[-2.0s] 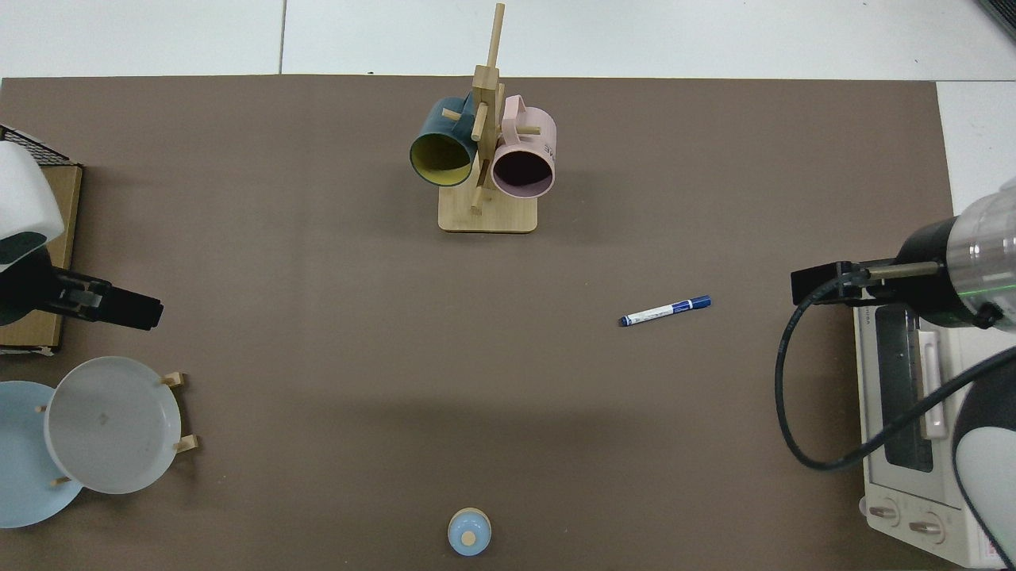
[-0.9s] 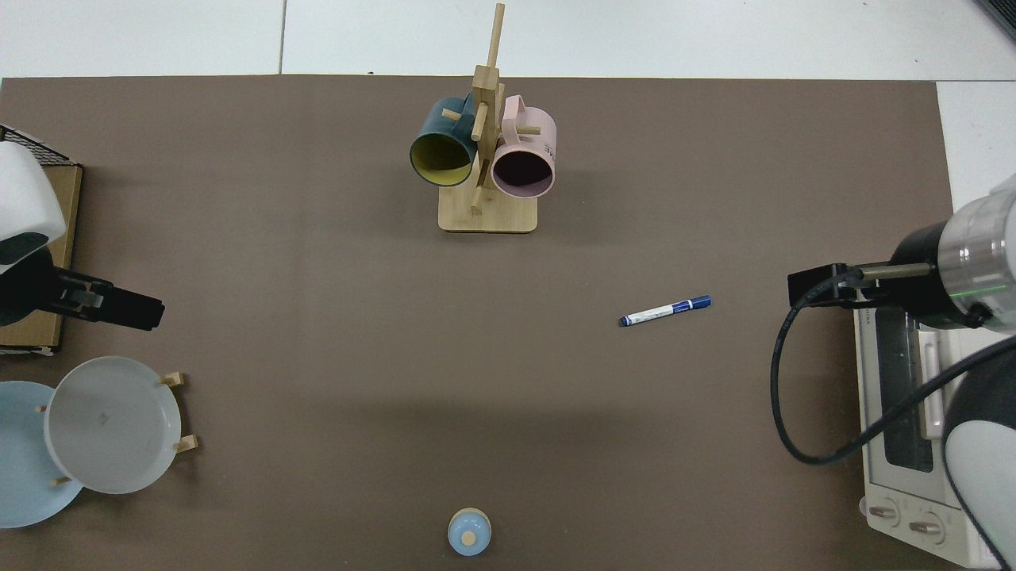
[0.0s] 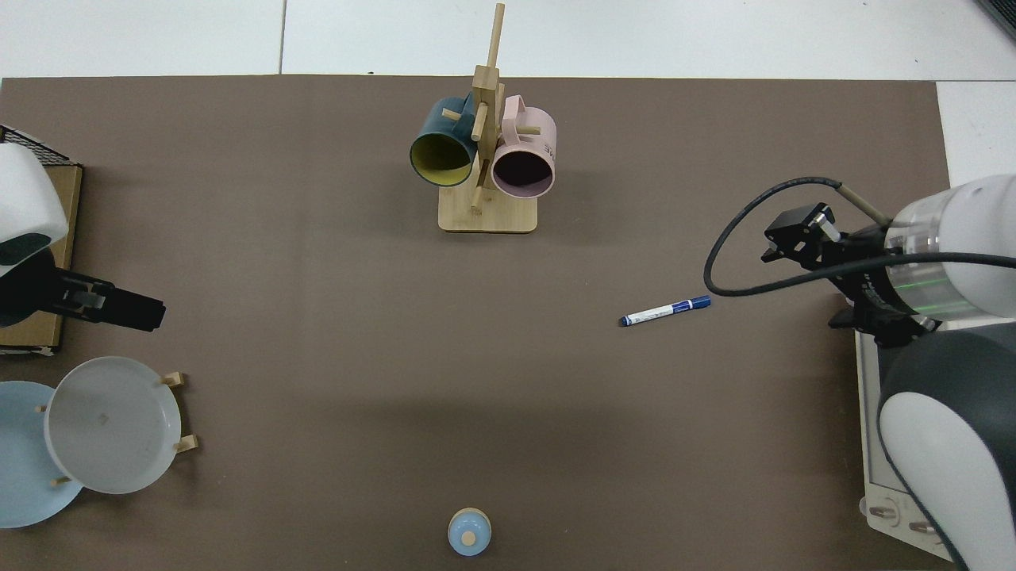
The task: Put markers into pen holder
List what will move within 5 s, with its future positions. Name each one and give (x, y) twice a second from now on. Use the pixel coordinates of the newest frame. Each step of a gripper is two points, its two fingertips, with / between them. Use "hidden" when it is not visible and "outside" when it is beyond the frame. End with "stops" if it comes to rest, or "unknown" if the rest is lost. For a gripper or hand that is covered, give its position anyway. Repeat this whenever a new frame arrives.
blue and white marker: (665, 311) (665, 311) (665, 311) (665, 311) (665, 311) (665, 311) (666, 311) (674, 309) (696, 318) (692, 340) (646, 361)
robot's left gripper: (155, 317)/(68, 296) (156, 321)/(69, 299) (156, 326)/(69, 304) (162, 335)/(76, 312) (169, 339)/(83, 315) (170, 339)/(84, 316) (177, 340)/(91, 316) (177, 341)/(92, 316) (180, 341)/(95, 317) (181, 341)/(96, 317) (180, 340)/(98, 309)
robot's right gripper: (832, 318)/(769, 256) (743, 305)/(717, 238) (681, 303)/(668, 243) (663, 313)/(652, 259) (674, 319)/(662, 267) (675, 330)/(660, 281) (674, 317)/(665, 291) (680, 307)/(678, 299) (702, 319)/(699, 309) (718, 340)/(713, 329) (594, 394)/(591, 381)

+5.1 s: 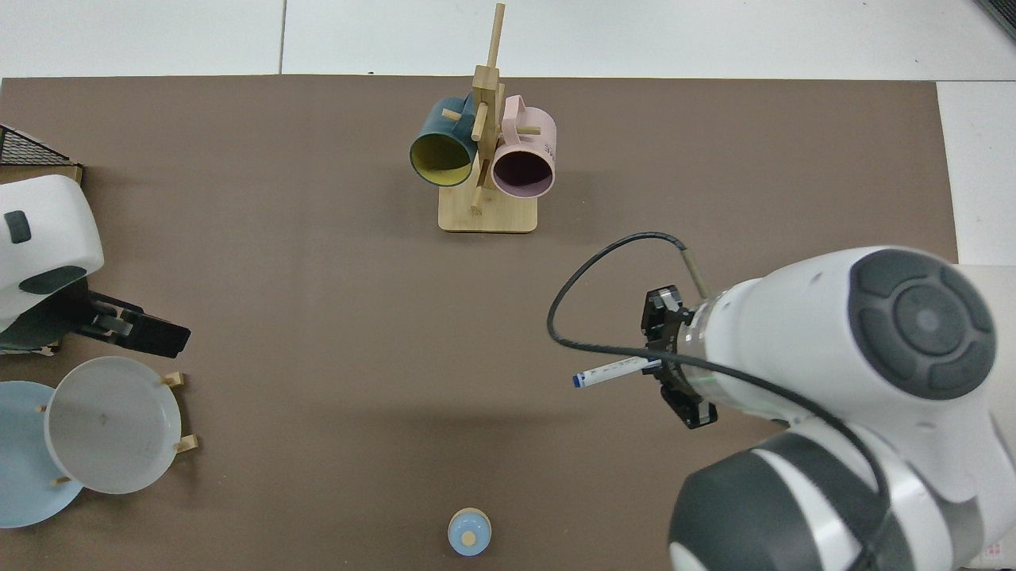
blue and white marker: (637, 365) (538, 407) (415, 377) (389, 370) (389, 370) (389, 369) (391, 368) (392, 366) (388, 363) (364, 349) (312, 340)
robot's left gripper: (182, 340)/(101, 309) (175, 356)/(134, 287) (257, 374)/(232, 298) (338, 400)/(318, 322) (392, 388)/(378, 330) (386, 392)/(373, 335) (373, 385)/(365, 350) (373, 380)/(369, 364) (372, 379)/(368, 363) (345, 366)/(341, 352) (294, 360)/(289, 346)
robot's right gripper: (572, 406)/(569, 392) (469, 415)/(467, 402) (409, 385)/(409, 372) (407, 374)/(407, 361) (404, 379)/(403, 366) (403, 379)/(403, 366) (404, 378)/(403, 365) (405, 374)/(404, 361) (405, 372)/(404, 359) (474, 360)/(459, 295) (611, 308)/(561, 256)

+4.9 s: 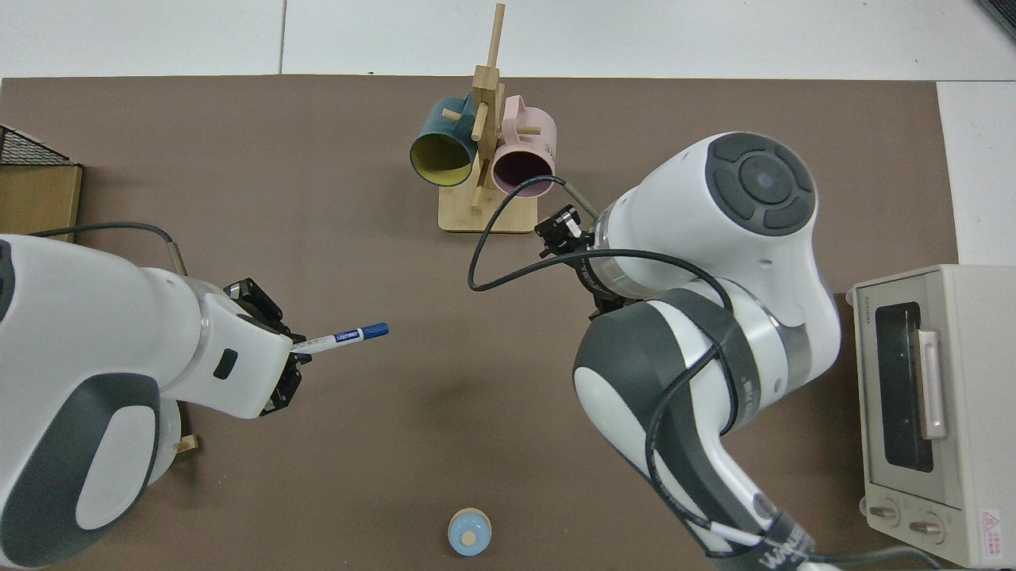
blue and white marker: (330, 341) (227, 336) (102, 308) (0, 284) hidden hidden hidden hidden hidden hidden hidden
robot's left gripper: (307, 359)/(302, 345) (210, 361)/(205, 346) (27, 329)/(18, 312) outside outside stops
robot's right gripper: (589, 314)/(545, 256) (710, 284)/(644, 249) (790, 274)/(709, 256) (846, 279)/(760, 267) (882, 294)/(791, 284) (891, 295)/(799, 285) stops

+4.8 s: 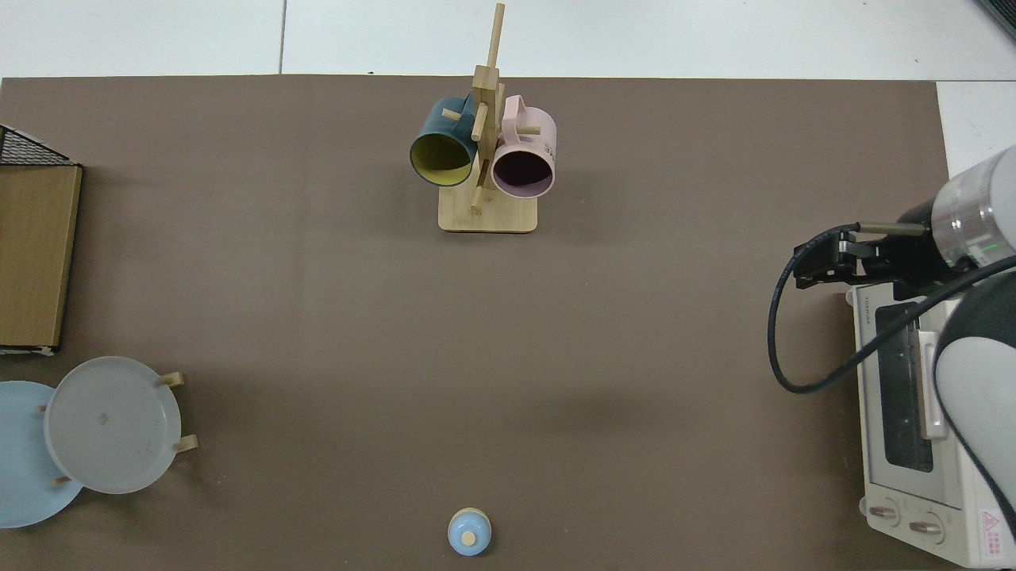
robot's left gripper: outside outside outside outside outside outside outside outside outside outside (63, 338)/outside

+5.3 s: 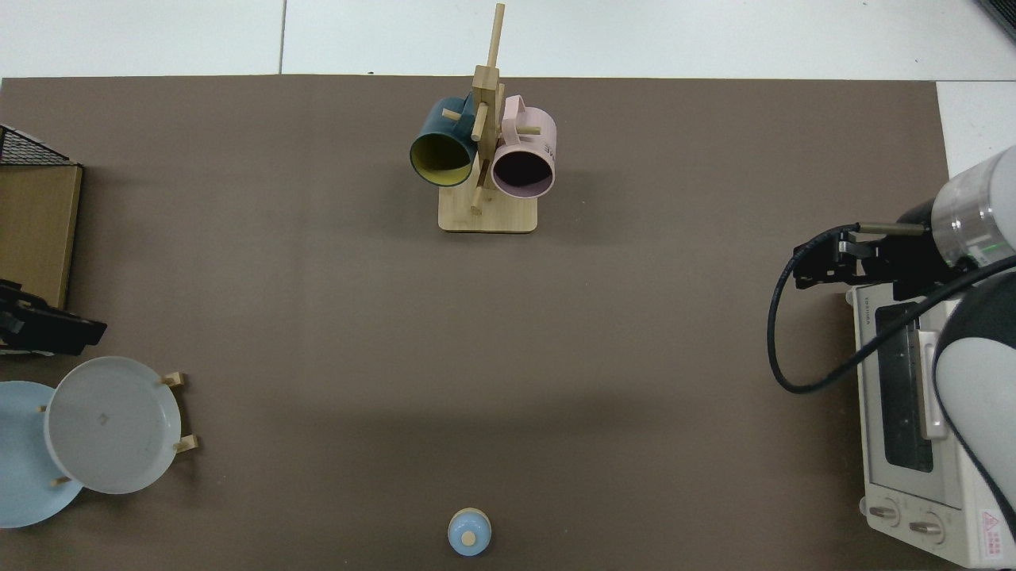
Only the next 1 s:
robot's left gripper: (92, 334)/(13, 298) (108, 326)/(26, 293) (116, 306)/(30, 277)

